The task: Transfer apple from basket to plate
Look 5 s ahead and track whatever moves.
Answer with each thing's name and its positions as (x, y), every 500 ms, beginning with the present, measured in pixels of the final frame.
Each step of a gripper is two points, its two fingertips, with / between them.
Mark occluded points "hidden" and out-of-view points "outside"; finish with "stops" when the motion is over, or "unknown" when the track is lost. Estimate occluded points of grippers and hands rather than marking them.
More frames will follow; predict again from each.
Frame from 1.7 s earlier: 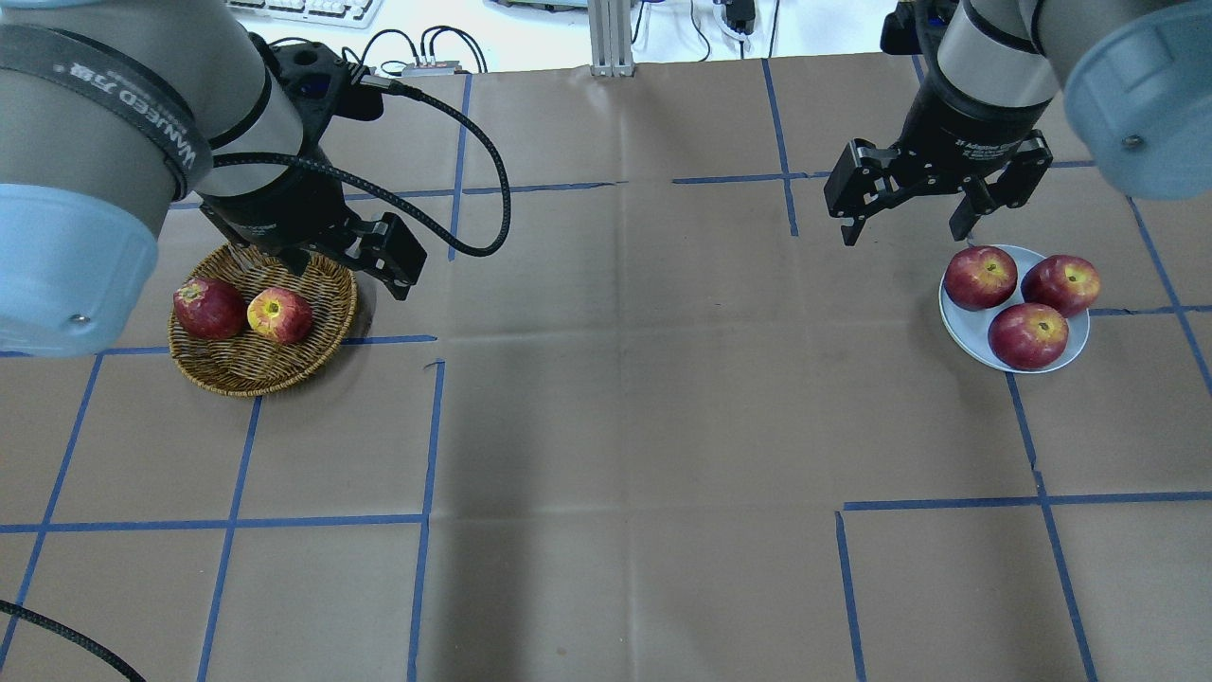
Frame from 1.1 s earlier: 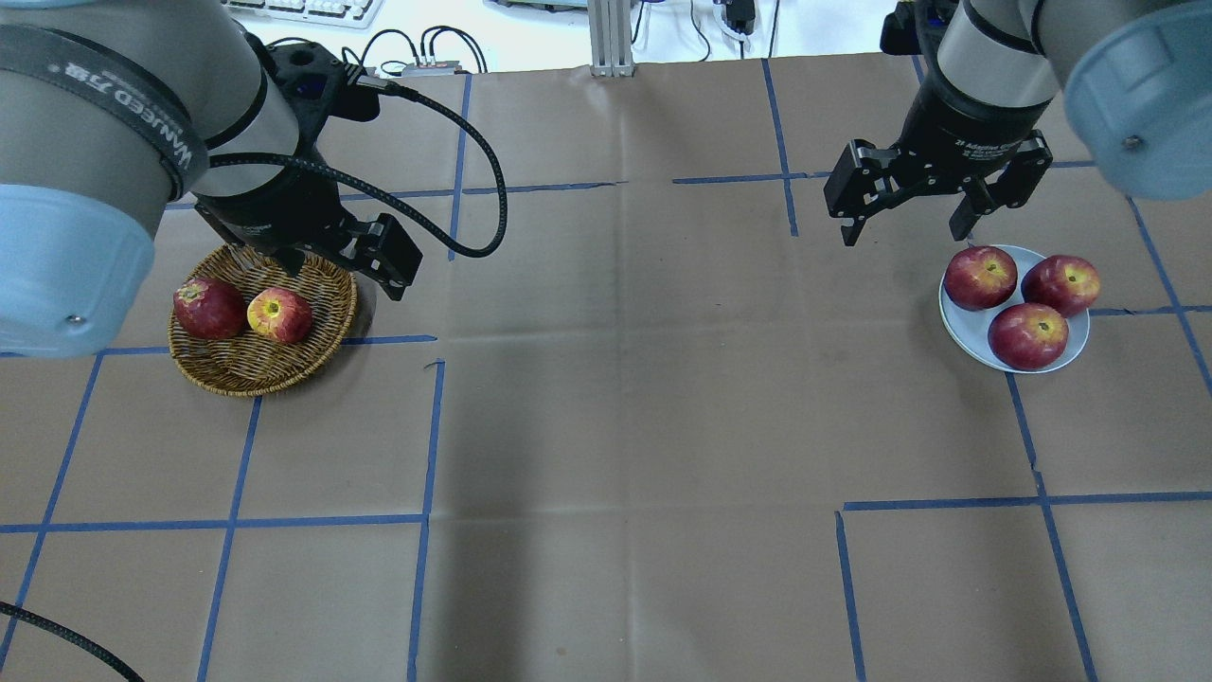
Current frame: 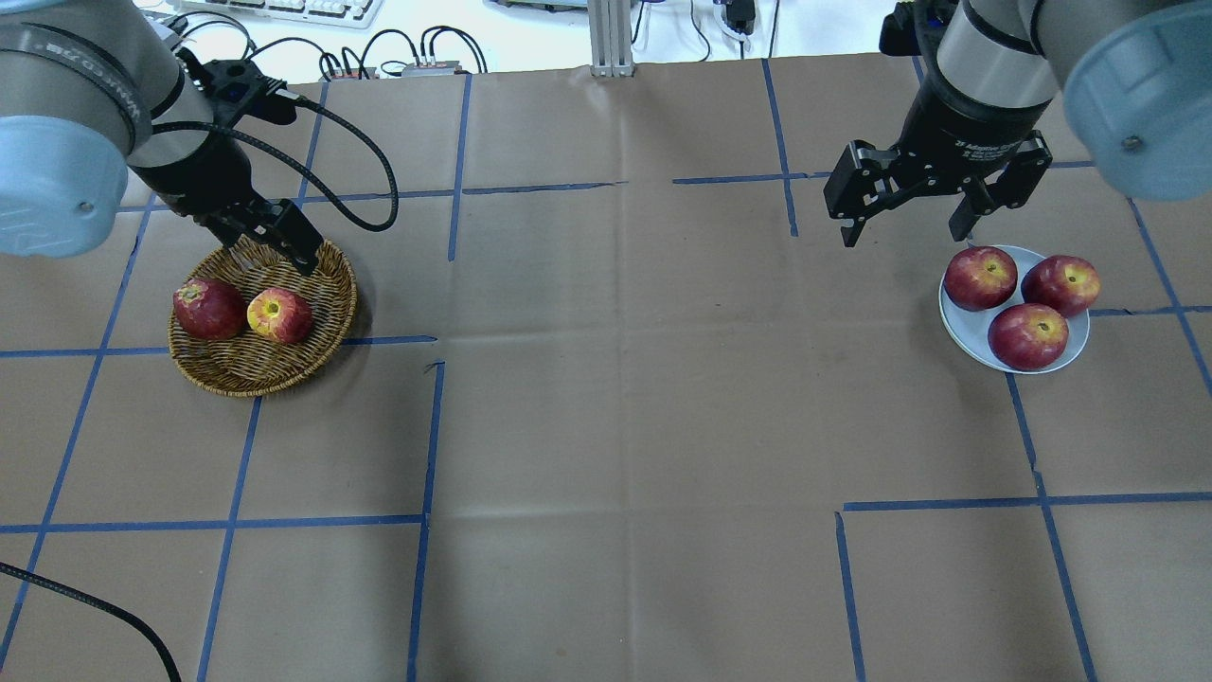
red-yellow apple: (280, 316) (280, 316) (280, 316) (280, 316) (278, 310) (273, 291) (368, 272) (508, 268) (588, 280) (618, 294) (625, 303)
robot's left gripper: (242, 244)/(315, 270) (241, 251)/(303, 272) (251, 270)/(307, 288) (254, 298)/(308, 314) (263, 316)/(313, 329) (265, 303)/(298, 311) (325, 272)/(364, 274) (485, 272)/(525, 270) (572, 283)/(609, 280) (595, 296)/(633, 293) (603, 307)/(641, 303)

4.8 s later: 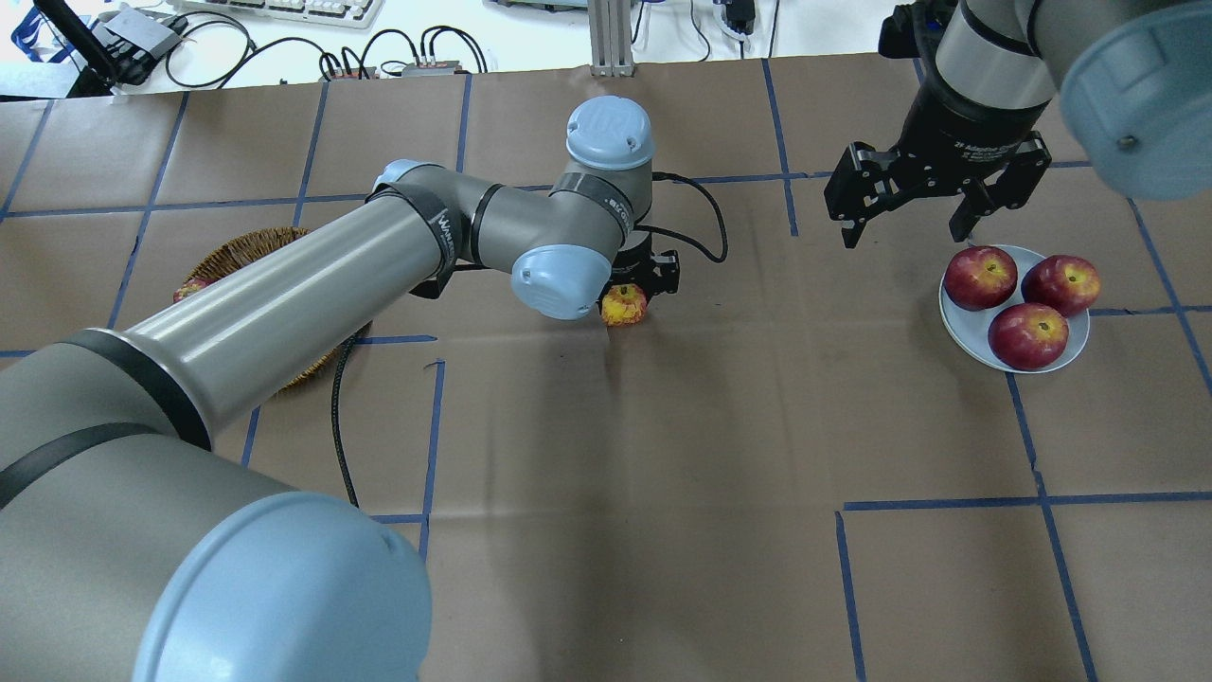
red-yellow apple: (625, 301) (623, 301) (621, 299) (621, 299) (621, 299) (621, 299) (621, 299) (621, 299) (620, 300) (624, 293) (667, 266)
robot's left gripper: (602, 304)/(639, 300) (599, 309)/(645, 304) (588, 279)/(655, 271) (488, 225)/(568, 217) (306, 207)/(400, 211) (290, 229)/(383, 237) (298, 246)/(389, 255) stops
robot's right gripper: (852, 238)/(951, 233) (852, 238)/(951, 233) (852, 238)/(951, 233) (850, 239)/(949, 234) (819, 231)/(916, 229) (672, 243)/(759, 243) (610, 265)/(684, 267) (594, 284)/(661, 286) (593, 294)/(656, 296) (602, 293)/(645, 295) (630, 261)/(672, 262)

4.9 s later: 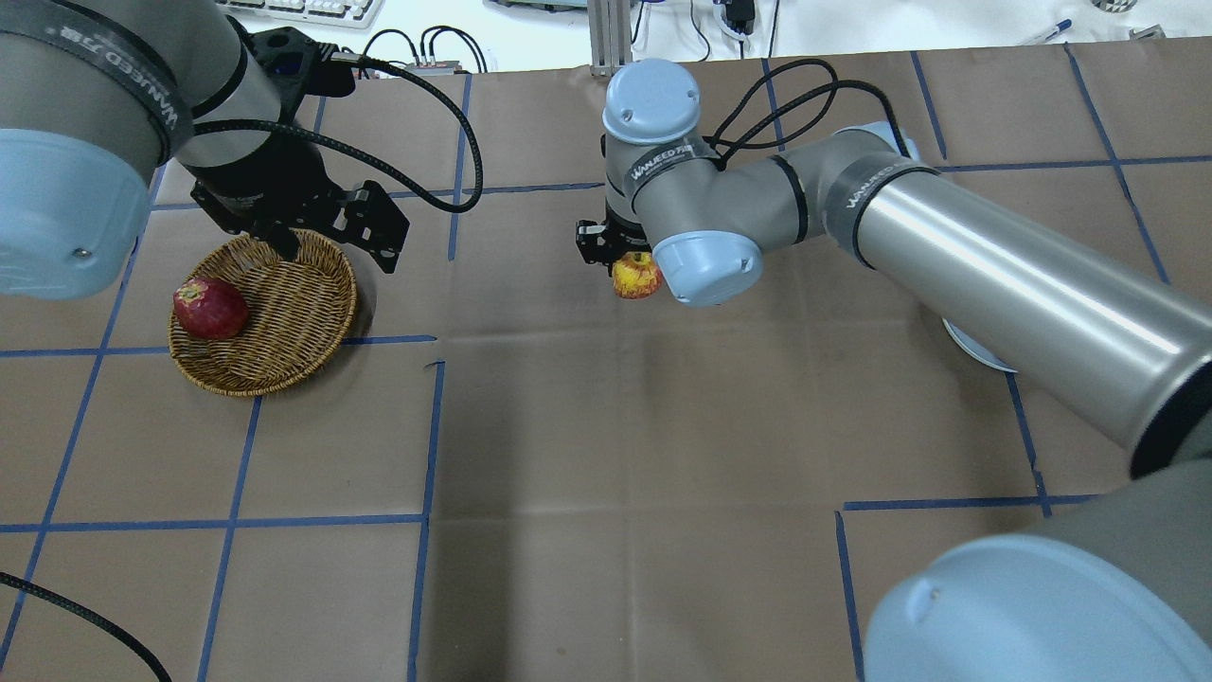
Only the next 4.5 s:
red-yellow apple: (636, 271) (822, 242) (983, 234) (1044, 261) (1048, 271) stops
robot's right gripper: (618, 268)/(660, 269) (768, 226)/(815, 225) (963, 239)/(1007, 230) (1020, 273)/(1059, 260) (1016, 277)/(1055, 263) (1013, 272)/(1068, 253) (1028, 243)/(1100, 219) (966, 234)/(1054, 222) (880, 236)/(980, 232) (863, 241)/(966, 236)

